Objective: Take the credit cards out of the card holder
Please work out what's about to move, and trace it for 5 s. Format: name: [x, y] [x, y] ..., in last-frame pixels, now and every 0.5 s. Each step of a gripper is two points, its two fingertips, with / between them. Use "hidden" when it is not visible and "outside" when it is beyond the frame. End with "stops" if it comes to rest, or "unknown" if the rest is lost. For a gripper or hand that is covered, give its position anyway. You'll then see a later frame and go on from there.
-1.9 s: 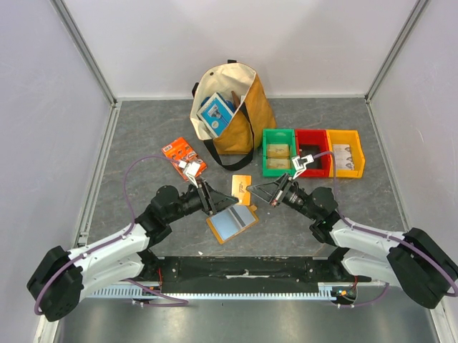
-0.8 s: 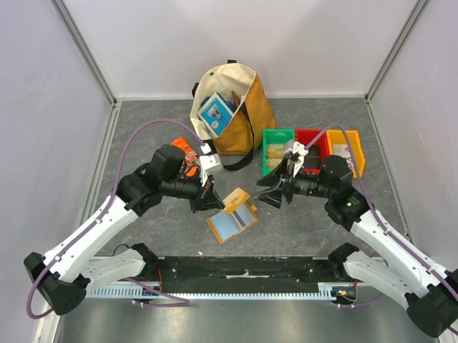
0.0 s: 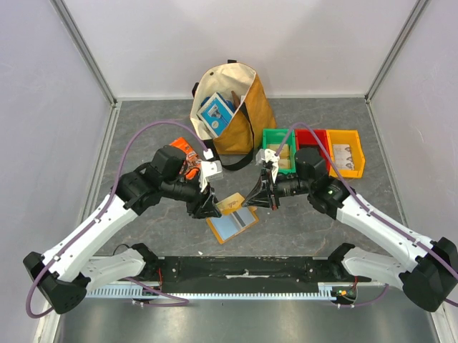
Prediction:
gold credit card: [230, 204] [264, 172] [281, 153] [278, 152] stops
robot's left gripper: [219, 204]/[221, 214] [179, 172]/[200, 184] [151, 166]/[177, 168] [154, 166]/[179, 169] [163, 168]/[186, 172] [191, 192]/[208, 194] [211, 210]/[227, 214] [213, 219]/[226, 222] [214, 225]/[221, 226] stops
robot's right gripper: [242, 203]/[242, 203] [277, 165]/[277, 165] [287, 155]/[287, 155] [276, 163]/[277, 163] [278, 154]/[291, 154] [241, 198]/[252, 193] [238, 215]/[248, 211] [240, 216]/[250, 212] [241, 216]/[251, 212] [241, 217]/[247, 215] [233, 216]/[236, 215]

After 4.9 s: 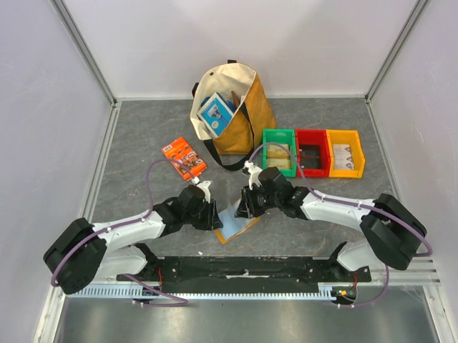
silver-white credit card: [239, 214] [231, 224] [231, 224] [231, 223] [232, 222] [236, 220] [238, 219] [236, 220] [241, 213] [248, 203] [247, 206]
robot's left gripper: [217, 225]/[222, 225] [209, 218]/[216, 218] [218, 223]/[221, 223] [221, 225]/[222, 225] [221, 225]/[221, 225] [219, 225]/[222, 225] [229, 219]/[230, 219] [228, 222]/[229, 222] [227, 224]/[227, 224] [219, 212]/[232, 216] [234, 177]/[244, 193]
robot's right gripper: [235, 215]/[238, 214] [225, 226]/[227, 225] [234, 212]/[237, 211] [237, 220]/[238, 219] [238, 218]/[238, 218] [244, 216]/[244, 216] [244, 217]/[244, 217] [240, 219]/[242, 218] [247, 214]/[247, 214] [256, 201]/[256, 201] [255, 200]/[255, 200]

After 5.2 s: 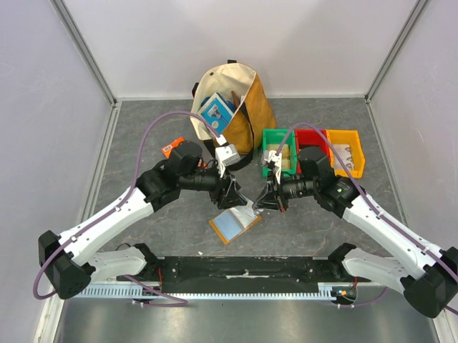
silver-white credit card: [246, 208] [244, 210] [237, 199] [238, 185] [243, 180] [251, 171] [294, 152] [344, 151] [345, 155] stops
robot's left gripper: [241, 188]/[247, 202] [246, 205]/[246, 205] [229, 194]/[229, 194] [229, 181]/[229, 181] [231, 180]/[231, 180] [227, 173]/[232, 179] [180, 154]/[199, 156] [163, 171]/[185, 172] [160, 173]/[183, 173] [156, 172]/[179, 172] [128, 171]/[152, 167]
robot's right gripper: [253, 205]/[253, 205] [253, 210]/[253, 210] [251, 207]/[256, 193] [252, 191]/[255, 183] [251, 182]/[252, 178] [255, 172]/[255, 172] [301, 138]/[301, 138] [360, 143]/[360, 143] [345, 155]/[345, 155] [355, 138]/[373, 150] [360, 113]/[386, 122]

